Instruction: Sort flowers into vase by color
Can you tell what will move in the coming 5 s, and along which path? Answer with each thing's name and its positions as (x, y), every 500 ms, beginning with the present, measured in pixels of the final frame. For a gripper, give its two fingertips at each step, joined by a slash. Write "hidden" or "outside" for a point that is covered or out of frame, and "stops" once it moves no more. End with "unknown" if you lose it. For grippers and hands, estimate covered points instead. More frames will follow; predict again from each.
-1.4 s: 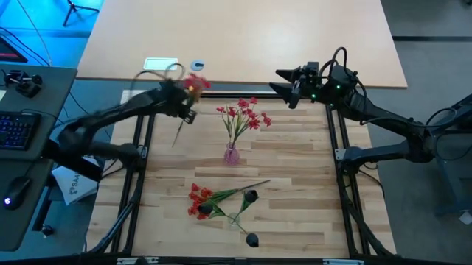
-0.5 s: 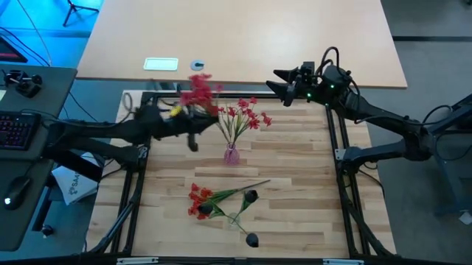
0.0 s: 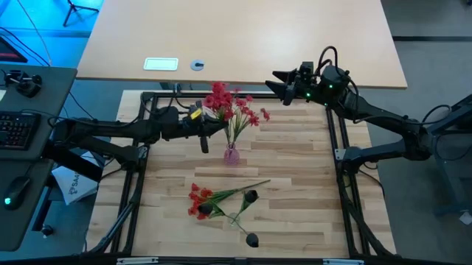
crimson flower bunch: (221, 109) (221, 109) (221, 110) (221, 110) (228, 111) (232, 106) (233, 106) (236, 103) (230, 101) (221, 103) (219, 111)
robot's left gripper: (228, 123)/(228, 123) (228, 126)/(229, 132) (216, 132)/(217, 145) (221, 122)/(223, 136) (224, 123)/(226, 133) (225, 126)/(225, 126) (226, 121)/(228, 129) (231, 117)/(234, 125) (228, 116)/(228, 116) (223, 121)/(223, 121) (222, 124)/(222, 124)
robot's right gripper: (265, 82)/(272, 74) (265, 82)/(272, 74) (265, 82)/(272, 74) (265, 83)/(272, 74) (265, 84)/(272, 76) (264, 88)/(270, 80) stops

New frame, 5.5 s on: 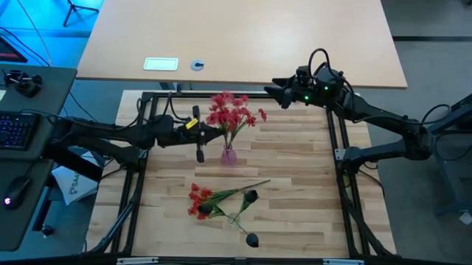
crimson flower bunch: (223, 118) (233, 116) (235, 116) (235, 117) (234, 117) (232, 118) stops
robot's left gripper: (225, 131)/(225, 131) (227, 133)/(227, 137) (213, 133)/(213, 145) (196, 133)/(197, 143) (186, 131)/(187, 139) (184, 121)/(185, 129) (183, 118)/(184, 124) (183, 118)/(185, 124) (188, 121)/(189, 126) stops
robot's right gripper: (264, 88)/(272, 81) (264, 88)/(272, 81) (263, 90)/(270, 84) (268, 110)/(273, 105) (256, 116)/(256, 116) (242, 109)/(242, 109) (248, 107)/(248, 107) (258, 140)/(258, 139) (274, 212)/(273, 202) (260, 191)/(259, 183) (250, 195)/(248, 186)

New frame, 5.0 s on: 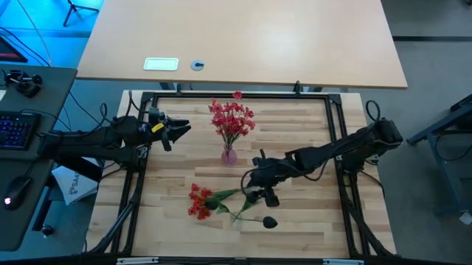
orange-red flower bunch: (217, 197) (217, 197) (217, 197) (217, 197) (220, 193) (224, 187) (251, 145) (283, 93) (286, 65) (235, 83) (200, 93)
robot's left gripper: (189, 122)/(191, 127) (189, 123)/(191, 128) (189, 122)/(191, 127) (189, 123)/(191, 127) (189, 123)/(191, 128) (190, 126)/(191, 130) (189, 123)/(190, 128) (187, 117)/(189, 122) (181, 91)/(184, 97) (215, 104)/(215, 118) (215, 104)/(213, 120)
robot's right gripper: (250, 195)/(248, 186) (274, 173)/(273, 166) (264, 184)/(263, 177) (245, 190)/(244, 184) (241, 194)/(239, 186) (246, 187)/(245, 187) (282, 182)/(282, 182) (305, 134)/(305, 134) (297, 97)/(297, 97) (249, 117)/(249, 117) (219, 127)/(219, 127)

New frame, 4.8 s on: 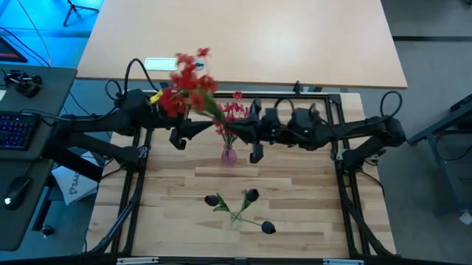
orange-red flower bunch: (201, 95) (199, 90) (197, 88) (195, 89) (194, 91) (204, 99) (223, 107) (226, 107) (244, 97) (265, 99) (252, 157)
robot's left gripper: (216, 106)/(214, 122) (216, 110)/(212, 126) (222, 109)/(218, 126) (223, 113)/(221, 122) (221, 119)/(221, 119) (214, 127)/(214, 127) (228, 136)/(228, 136) (232, 135)/(232, 135) (231, 132)/(231, 134) (198, 115)/(197, 125) (196, 110)/(195, 118)
robot's right gripper: (226, 124)/(226, 124) (218, 122)/(218, 122) (218, 120)/(218, 120) (216, 123)/(216, 123) (217, 121)/(217, 120) (223, 125)/(226, 111) (220, 132)/(221, 119) (220, 133)/(220, 124) (221, 129)/(222, 128) (254, 124)/(254, 124) (242, 166)/(242, 166)

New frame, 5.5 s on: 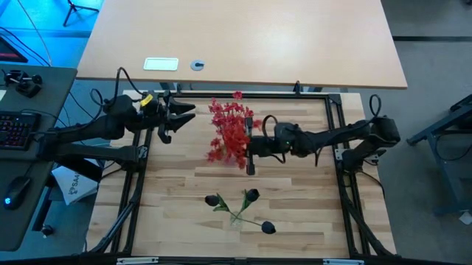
orange-red flower bunch: (232, 145) (231, 138) (227, 134) (224, 131) (225, 127) (222, 123) (220, 121) (221, 121) (220, 123) (218, 126) (216, 129)
robot's right gripper: (222, 148)/(222, 148) (222, 143)/(222, 143) (219, 140)/(219, 140) (217, 137)/(217, 137) (217, 140)/(217, 137) (214, 143)/(217, 131) (216, 135)/(218, 121) (217, 131)/(219, 122) (216, 124)/(216, 124) (214, 131)/(214, 131) (214, 134)/(214, 134)

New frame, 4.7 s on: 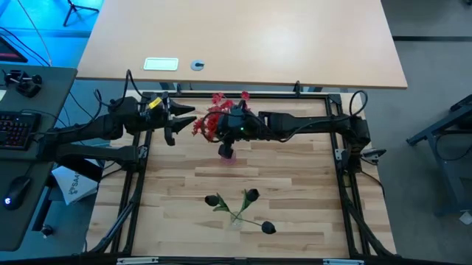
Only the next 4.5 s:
robot's left gripper: (195, 109)/(196, 117) (186, 104)/(188, 112) (186, 104)/(188, 112) (186, 102)/(187, 110) (183, 97)/(185, 105) (190, 96)/(191, 102) (193, 134)/(193, 134) (188, 140)/(188, 140) (191, 148)/(191, 148) (191, 156)/(191, 156)
robot's right gripper: (214, 133)/(214, 133) (214, 135)/(214, 135) (213, 142)/(215, 135) (219, 131)/(223, 114) (228, 114)/(232, 95) (279, 122)/(279, 121) (287, 139)/(287, 139) (280, 130)/(280, 130) (279, 132)/(279, 132) (280, 135)/(280, 135)

